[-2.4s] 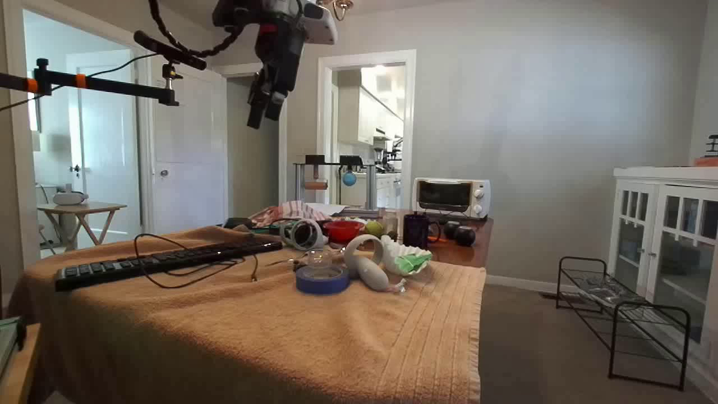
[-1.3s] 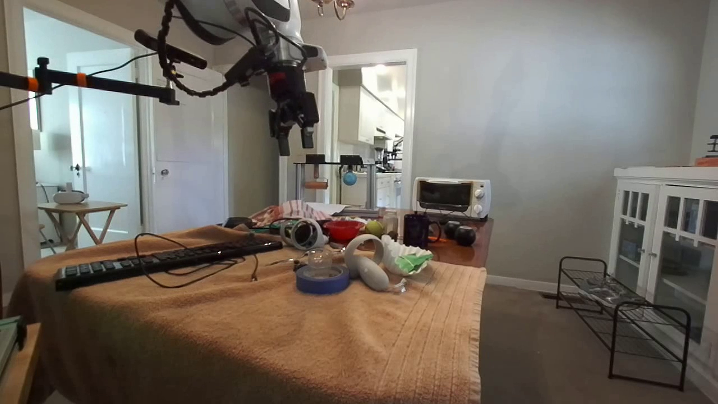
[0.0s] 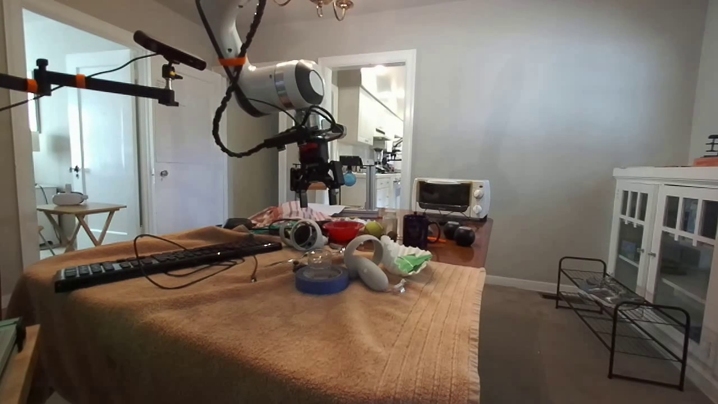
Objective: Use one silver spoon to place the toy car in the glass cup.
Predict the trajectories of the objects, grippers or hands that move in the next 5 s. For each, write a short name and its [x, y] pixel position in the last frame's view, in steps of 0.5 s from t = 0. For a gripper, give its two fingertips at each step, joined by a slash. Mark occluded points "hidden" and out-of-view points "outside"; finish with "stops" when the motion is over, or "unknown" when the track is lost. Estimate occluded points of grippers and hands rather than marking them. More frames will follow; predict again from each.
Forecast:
silver spoon: [314, 257] [314, 257] [314, 257] [314, 257] [314, 257] [314, 257] [314, 257] [314, 256] [314, 253] [318, 241] [321, 243]
gripper: [334, 204]/[307, 207] [336, 215]/[308, 218] [341, 242]/[310, 243] [341, 256]/[311, 254] [334, 255]/[306, 253] [331, 261]/[308, 259] [328, 262]/[309, 259] [322, 260]/[318, 260] [322, 257]/[320, 257] [326, 242]/[324, 242] [328, 243]/[326, 243]

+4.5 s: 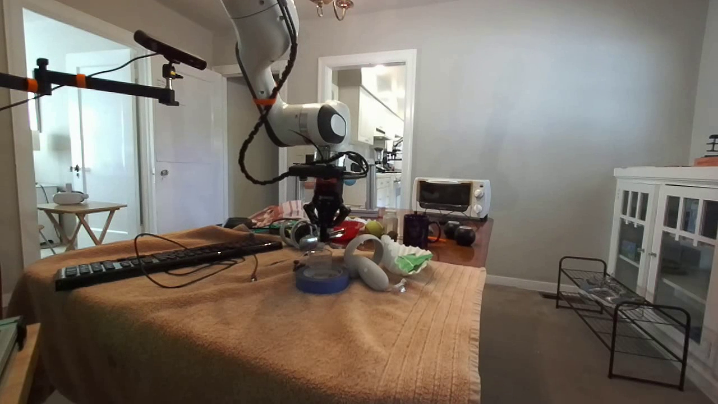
silver spoon: [317, 241] [320, 243] [318, 244] [315, 245] [307, 251] [305, 251] [286, 253] [272, 254] [274, 255] [277, 256] [266, 253]
small dark toy car: [301, 266] [301, 266] [301, 266] [301, 266] [299, 267] [298, 267] [282, 270] [268, 273] [267, 273] [266, 274] [261, 275]
gripper: [326, 243]/[324, 243] [328, 243]/[326, 243] [323, 242]/[321, 242] [314, 243]/[313, 242] [303, 251]/[302, 250] [305, 254]/[304, 253] [286, 255]/[284, 255] [268, 257]/[267, 256] stops

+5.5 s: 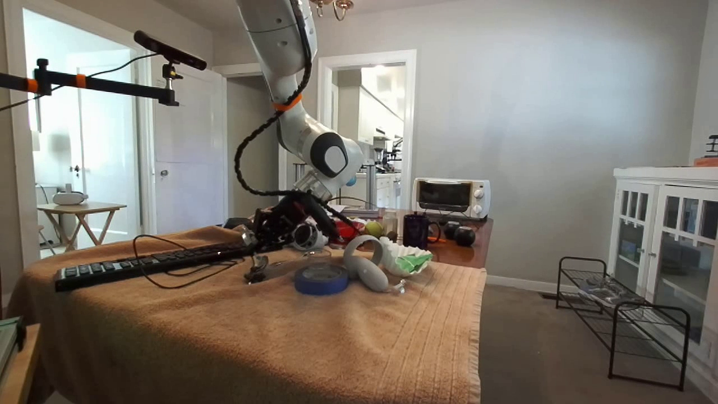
silver spoon: [254, 250] [253, 251] [257, 250] [258, 253] [247, 256] [230, 259] [222, 252] [235, 241] [242, 229] [249, 217] [256, 205]
small dark toy car: [255, 276] [255, 276] [258, 274] [259, 274] [253, 274] [244, 275] [230, 260] [242, 248] [252, 235] [262, 223] [273, 211]
gripper: [250, 254]/[249, 254] [248, 257]/[247, 256] [253, 256]/[251, 255] [257, 255]/[256, 254] [249, 265]/[248, 264] [229, 266]/[228, 265] [215, 257]/[214, 255] [222, 244]/[221, 242] [239, 217]/[239, 215] [252, 206]/[252, 204] [254, 208]/[254, 206]

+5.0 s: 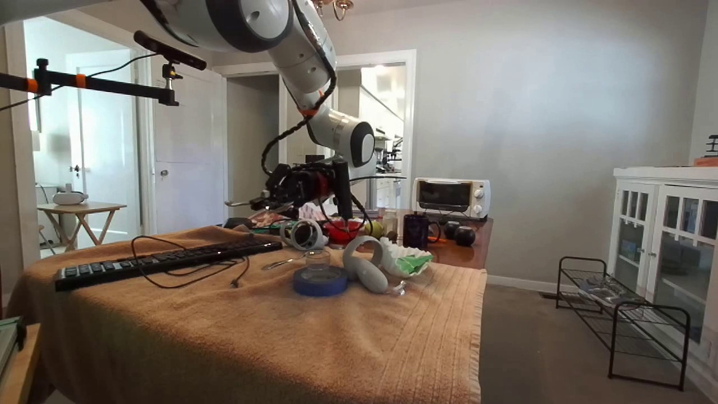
silver spoon: [256, 205] [260, 216] [264, 226] [266, 229] [268, 231] [271, 234] [275, 236] [277, 236] stops
small dark toy car: [273, 211] [286, 225] [299, 239] [303, 244] [306, 246] [309, 246] [310, 247] [312, 246] stops
gripper: [254, 208]/[254, 206] [257, 216]/[256, 214] [267, 228]/[267, 226] [267, 228]/[267, 226] [268, 232]/[268, 230] [273, 237]/[273, 236] [277, 240]/[277, 238] [280, 240]/[281, 238] stops

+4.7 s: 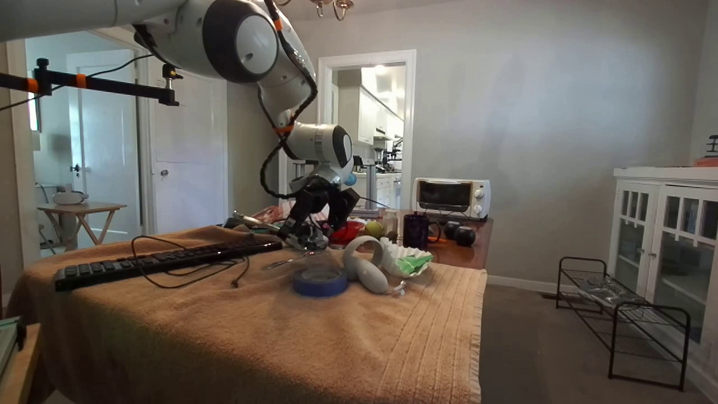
silver spoon: [279, 235] [280, 230] [280, 230] [283, 229] [283, 229] [281, 228] [277, 226] [280, 218] [294, 209] [330, 208] [361, 213]
small dark toy car: [315, 246] [315, 243] [315, 243] [317, 245] [319, 246] [323, 256] stops
gripper: [283, 237]/[283, 235] [282, 233]/[283, 232] [281, 234]/[282, 233] [284, 235]/[285, 234] [284, 234]/[285, 233] [284, 233]/[284, 232] [281, 231]/[281, 230] [282, 224]/[283, 223] [295, 215]/[295, 214] [331, 211]/[330, 209] [364, 219]/[362, 218]

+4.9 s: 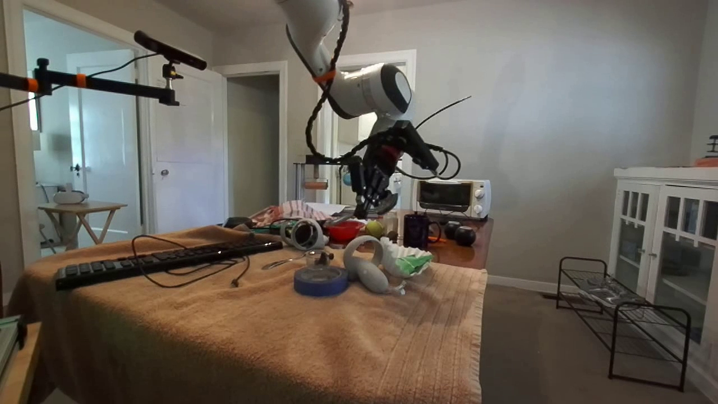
silver spoon: [361, 213] [360, 214] [358, 214] [348, 219] [339, 223] [330, 227] [329, 230] [332, 226] [329, 222] [325, 218] [322, 214]
gripper: [361, 218]/[360, 217] [370, 217]/[368, 216] [358, 225]/[356, 224] [335, 225]/[332, 225] [329, 229]/[326, 229] [329, 241]/[327, 240] [327, 244]/[325, 243] [331, 238]/[329, 237] [333, 230]/[330, 229] [326, 231]/[324, 230] [321, 228]/[319, 226]

